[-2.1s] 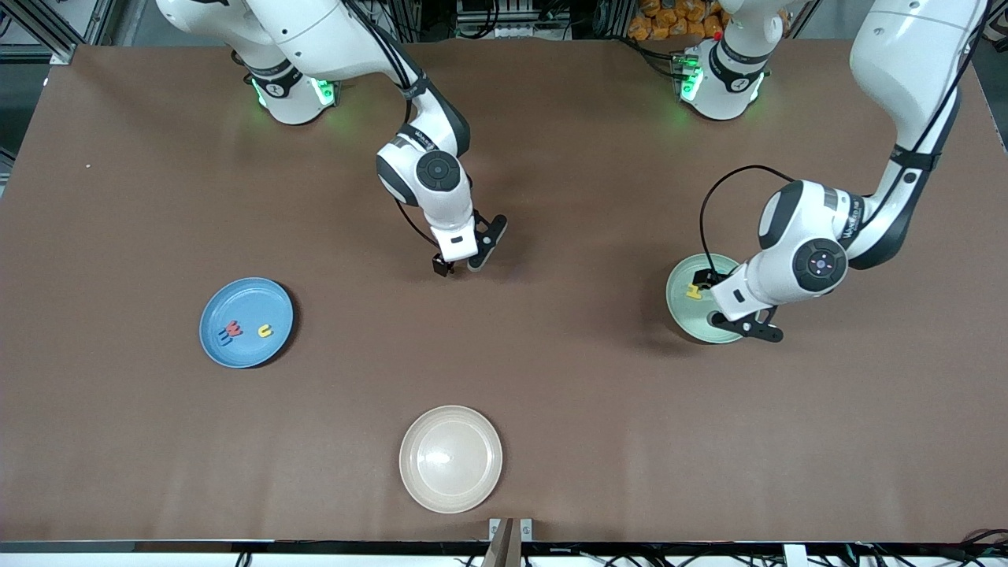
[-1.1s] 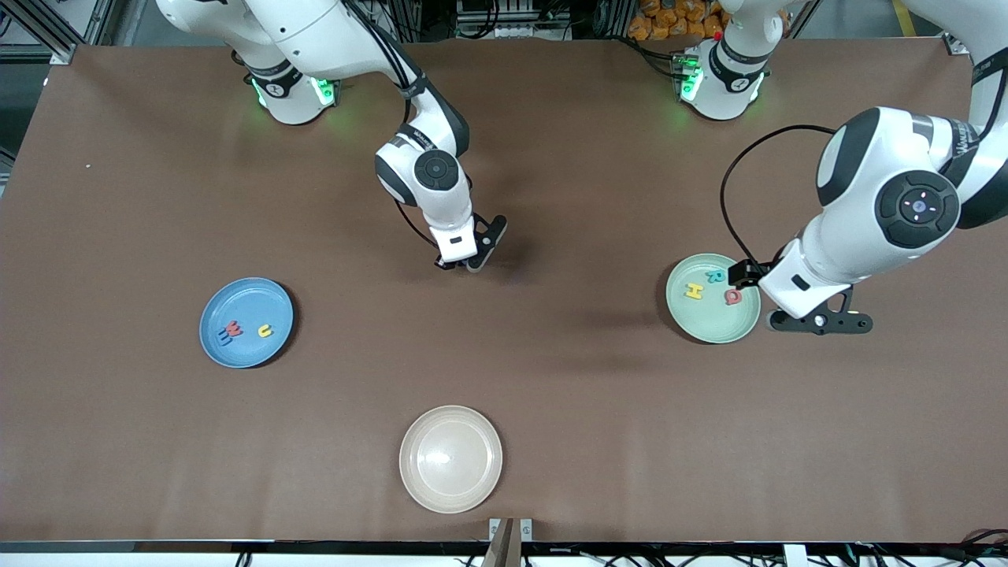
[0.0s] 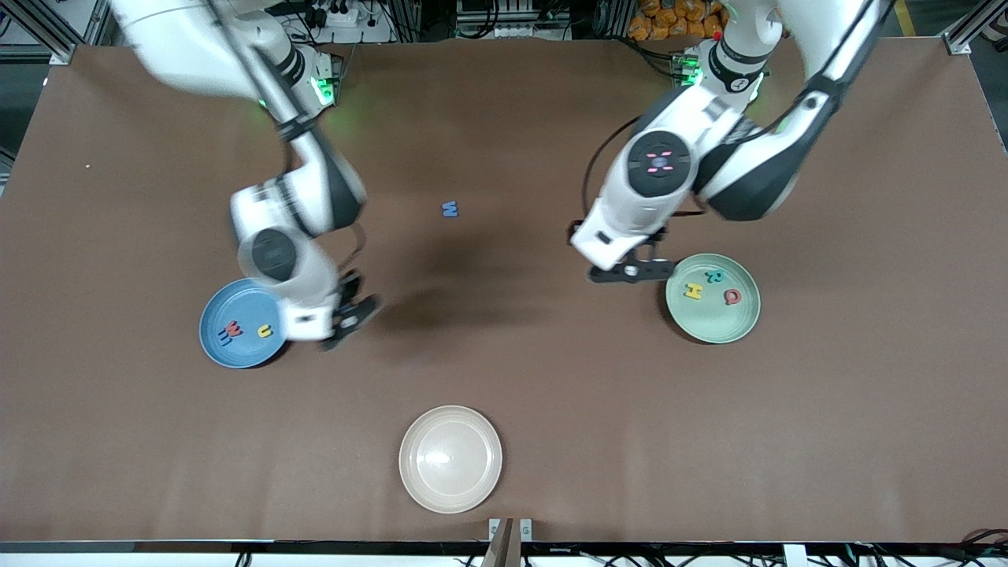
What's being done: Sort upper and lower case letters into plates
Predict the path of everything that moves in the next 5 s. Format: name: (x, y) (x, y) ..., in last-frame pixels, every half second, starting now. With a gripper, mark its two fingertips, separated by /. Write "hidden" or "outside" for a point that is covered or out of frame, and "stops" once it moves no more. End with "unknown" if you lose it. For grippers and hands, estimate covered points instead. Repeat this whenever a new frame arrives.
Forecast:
robot's left gripper: (581, 245)/(631, 241) (500, 236)/(542, 226) (444, 233)/(481, 219) (427, 224)/(466, 216) (424, 216)/(462, 212) (433, 219)/(469, 216) (436, 217)/(465, 213) (439, 216)/(460, 213) stops
robot's right gripper: (332, 314)/(342, 306) (241, 332)/(253, 326) (223, 337)/(260, 321) (175, 340)/(218, 329) (180, 318)/(225, 308) (183, 296)/(229, 288) (163, 286)/(213, 279) (119, 261)/(173, 258) (82, 249)/(142, 246) (30, 221)/(99, 217) (25, 205)/(93, 200)

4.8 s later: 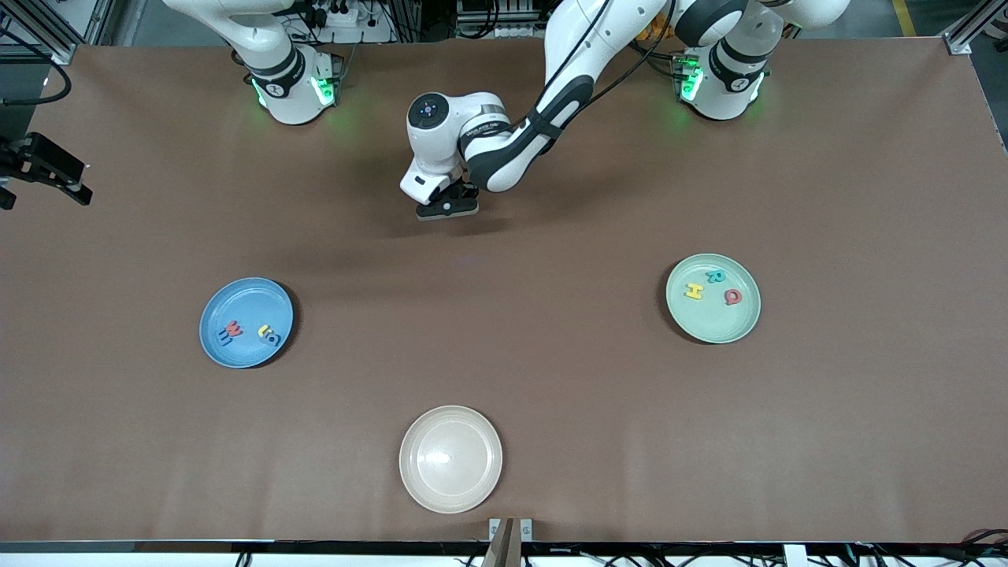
robot's left gripper: (443, 212)/(457, 210) (467, 231)/(481, 229) (551, 268)/(567, 269) (658, 293)/(673, 299) (685, 280)/(700, 285) (690, 267)/(711, 274) (682, 269)/(721, 281) (712, 297)/(759, 302) (760, 288)/(817, 287) (806, 239)/(870, 233) (821, 221)/(883, 214)

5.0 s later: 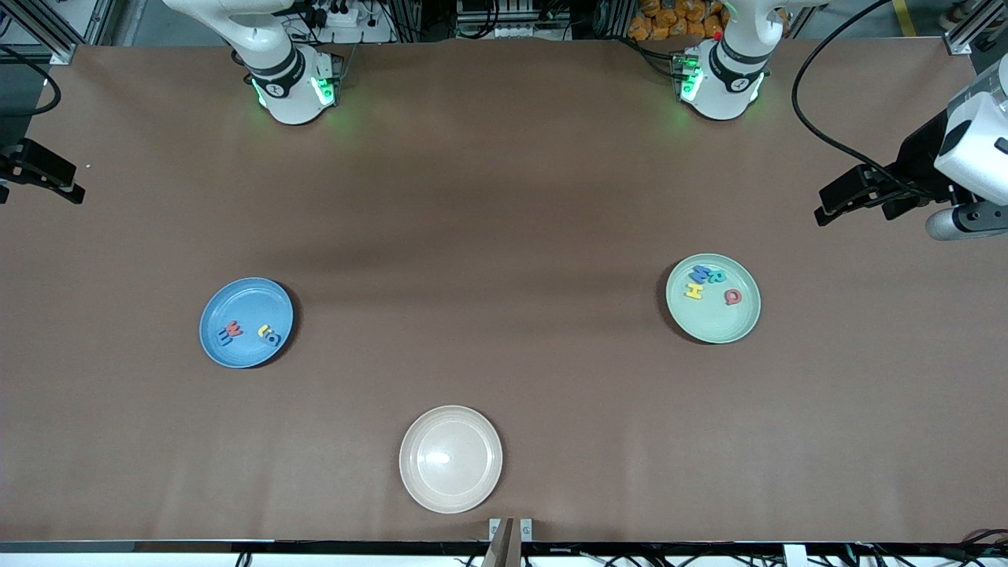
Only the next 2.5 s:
robot's left gripper: (820, 221)/(882, 214) (825, 222)/(887, 215) (824, 215)/(885, 208) (815, 193)/(876, 187) (814, 192)/(876, 187) (826, 190)/(893, 193)

